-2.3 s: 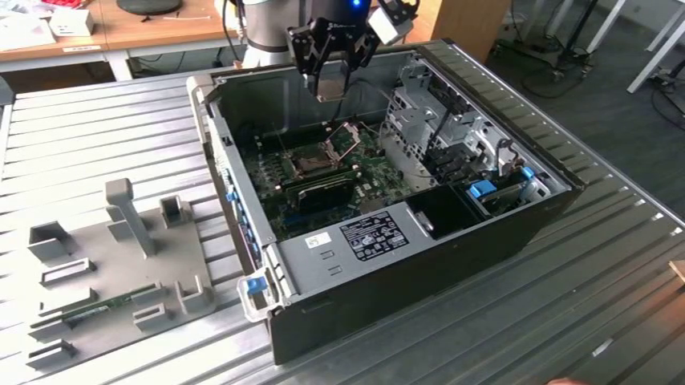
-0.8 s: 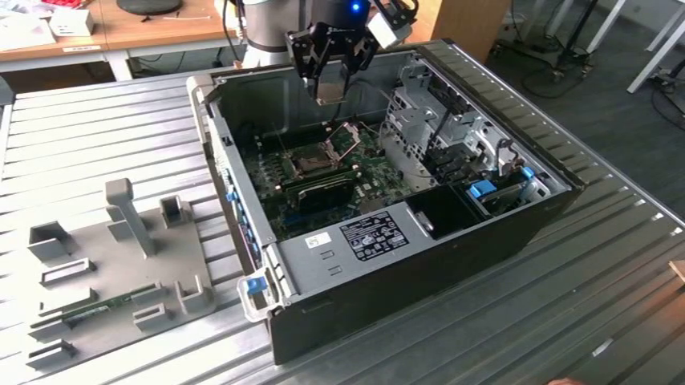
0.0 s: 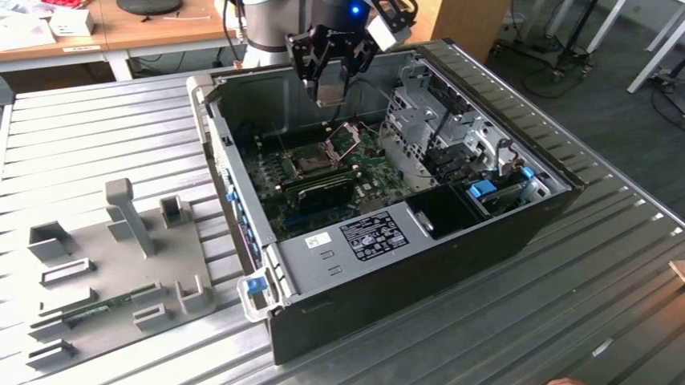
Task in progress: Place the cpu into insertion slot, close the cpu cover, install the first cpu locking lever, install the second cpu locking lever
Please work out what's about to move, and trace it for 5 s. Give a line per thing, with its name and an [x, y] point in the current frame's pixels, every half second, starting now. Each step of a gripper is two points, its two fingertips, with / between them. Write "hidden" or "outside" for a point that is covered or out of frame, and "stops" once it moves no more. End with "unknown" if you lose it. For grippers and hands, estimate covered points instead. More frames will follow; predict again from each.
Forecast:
cpu chip: [330, 103] [330, 104] [330, 105] [330, 106] [330, 108] [329, 110] [329, 113] [329, 117] stops
gripper: [339, 95]/[314, 100] [339, 96]/[314, 100] [339, 97]/[314, 101] [339, 98]/[314, 102] [338, 100]/[314, 104] [338, 102]/[314, 107] [338, 106]/[314, 110] stops

